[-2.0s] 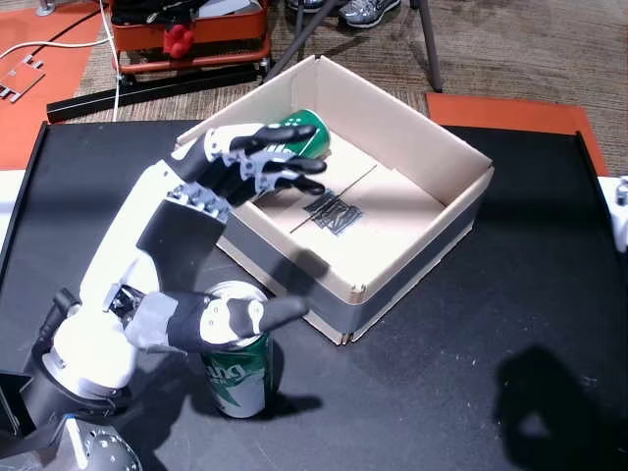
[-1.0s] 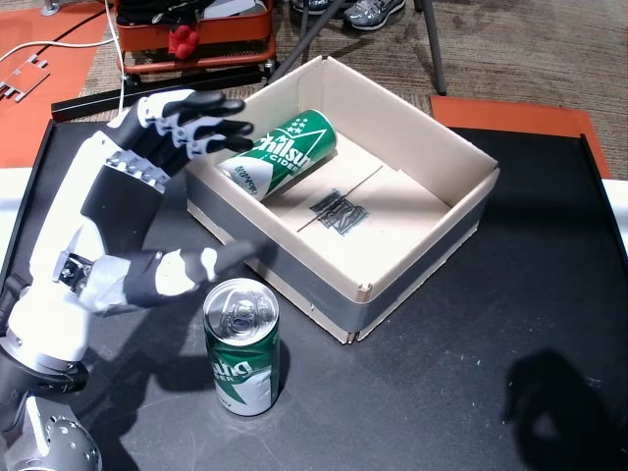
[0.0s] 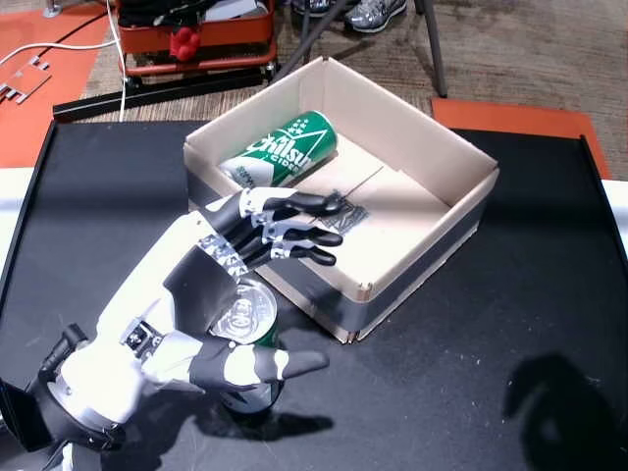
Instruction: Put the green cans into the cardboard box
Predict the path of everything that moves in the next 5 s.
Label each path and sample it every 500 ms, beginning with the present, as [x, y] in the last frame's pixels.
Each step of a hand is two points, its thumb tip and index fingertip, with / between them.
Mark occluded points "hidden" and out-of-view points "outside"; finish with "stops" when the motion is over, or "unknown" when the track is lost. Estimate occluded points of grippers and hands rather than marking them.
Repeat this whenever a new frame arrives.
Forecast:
green soda can: [246, 347] [240, 349] [233, 354] [221, 370] [212, 381] [212, 376] [213, 372] [212, 369] [209, 366] stops
left robot hand: [328, 361]/[341, 206] [314, 362]/[325, 211] [304, 356]/[311, 209] [294, 350]/[300, 206] [282, 355]/[293, 215] [261, 403]/[300, 272] [240, 452]/[307, 329] [221, 446]/[296, 334] [205, 404]/[273, 304] [185, 400]/[249, 302] [181, 408]/[246, 324]

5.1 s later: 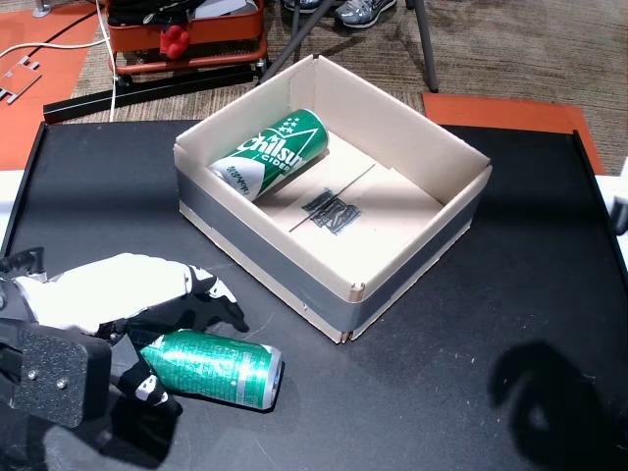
green soda can: [208, 366] [209, 362] [218, 352] [228, 349] [242, 340] [251, 341] [254, 340] [255, 338] [258, 338] [263, 336] [269, 332]
cardboard box: [333, 200] [331, 200] [332, 200] [343, 200] [361, 200] [350, 200] [341, 200] stops
left robot hand: [181, 410]/[246, 329] [194, 404]/[254, 320] [201, 392]/[254, 309] [210, 387]/[252, 303] [228, 370]/[253, 312] [247, 376]/[258, 314] [250, 376]/[260, 313] [254, 373]/[261, 310] [257, 374]/[264, 311] [265, 372]/[269, 308] [273, 370]/[276, 304]
right robot hand: [626, 201]/[618, 233] [626, 205]/[614, 245] [626, 210]/[616, 254] [626, 208]/[612, 254] [626, 203]/[613, 249] [626, 203]/[614, 247] [626, 201]/[618, 245] [626, 207]/[613, 253] [626, 202]/[612, 249] [626, 206]/[607, 254] [626, 203]/[606, 251]

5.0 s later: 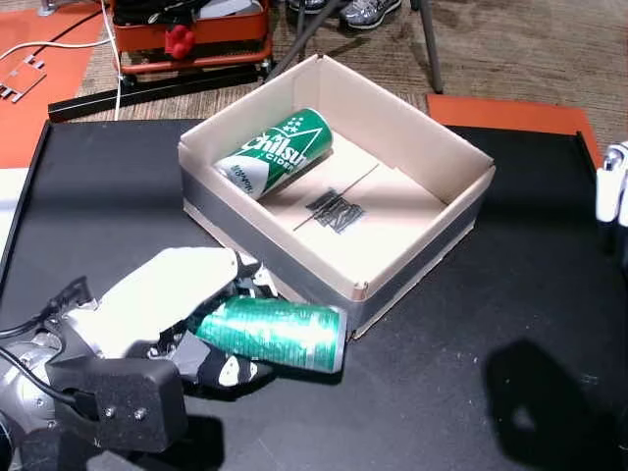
green soda can: [269, 332] [273, 306] [273, 280] [272, 265] [271, 154] [273, 65] [277, 40] [289, 59] [310, 91] [328, 110] [324, 118]
left robot hand: [273, 370]/[276, 304] [286, 345]/[276, 283] [296, 316]/[267, 261] [299, 293]/[257, 247] [301, 186]/[257, 137] [302, 47]/[253, 22] [292, 46]/[272, 9] [298, 95]/[293, 35] [315, 127]/[307, 70] [331, 145]/[322, 86] [320, 150]/[325, 79]
right robot hand: [626, 203]/[606, 251] [626, 203]/[604, 251] [626, 204]/[605, 255] [626, 196]/[599, 247] [626, 186]/[593, 234] [626, 177]/[596, 224] [626, 178]/[598, 232] [626, 177]/[594, 237] [626, 177]/[592, 244] [618, 165]/[570, 240] [626, 169]/[575, 236]

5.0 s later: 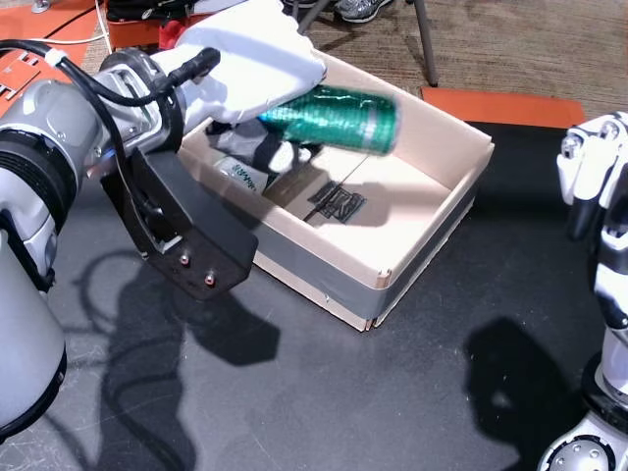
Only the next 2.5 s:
green soda can: [324, 118] [304, 158] [306, 156] [300, 159] [325, 160] [315, 158]
cardboard box: [338, 192] [338, 192] [334, 192] [329, 194] [356, 196] [346, 194]
left robot hand: [320, 150]/[325, 79] [269, 184]/[345, 52] [286, 159]/[347, 22] [309, 137]/[299, 0] [157, 179]/[108, 10] [55, 150]/[108, 73]
right robot hand: [626, 169]/[575, 236] [626, 179]/[584, 242] [626, 177]/[582, 238] [619, 165]/[572, 238] [626, 182]/[593, 240] outside

